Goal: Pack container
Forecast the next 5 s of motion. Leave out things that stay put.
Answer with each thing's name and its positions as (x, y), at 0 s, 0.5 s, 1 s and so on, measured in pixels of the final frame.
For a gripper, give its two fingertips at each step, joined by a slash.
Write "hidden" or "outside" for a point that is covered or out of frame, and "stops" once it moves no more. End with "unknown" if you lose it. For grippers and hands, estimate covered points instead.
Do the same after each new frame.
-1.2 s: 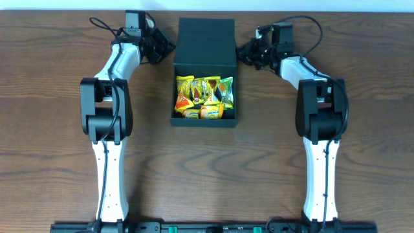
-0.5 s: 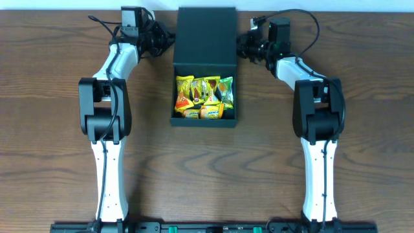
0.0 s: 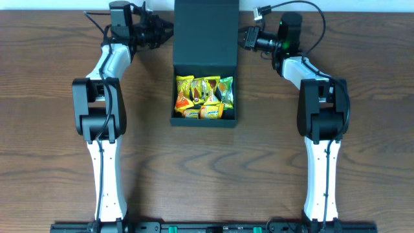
dark green box lid: (206, 31) (205, 41) (204, 81) (204, 93) stops
robot's left gripper: (178, 26)/(178, 25) (183, 26)/(183, 26) (186, 18)/(186, 18) (191, 18)/(191, 18) (186, 19)/(186, 17) (172, 35)/(173, 35) (159, 20)/(160, 20) (147, 63)/(148, 64) (77, 87)/(131, 117) (31, 106)/(91, 114) (63, 160)/(107, 155)
robot's right gripper: (228, 33)/(228, 33) (226, 37)/(226, 37) (228, 40)/(228, 40) (225, 41)/(225, 41) (235, 27)/(235, 27) (251, 16)/(251, 16) outside outside outside stops

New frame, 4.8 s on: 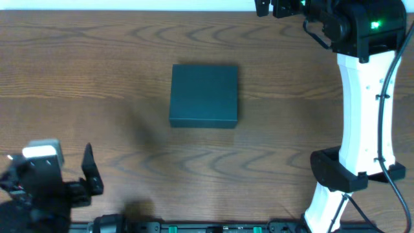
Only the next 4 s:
robot's left gripper: (36, 151)/(89, 146) (83, 158)/(120, 155) stops
robot's right gripper: outside outside outside (237, 6)/outside (317, 121)/(362, 121) (291, 142)/(326, 143) (284, 142)/(317, 142) stops

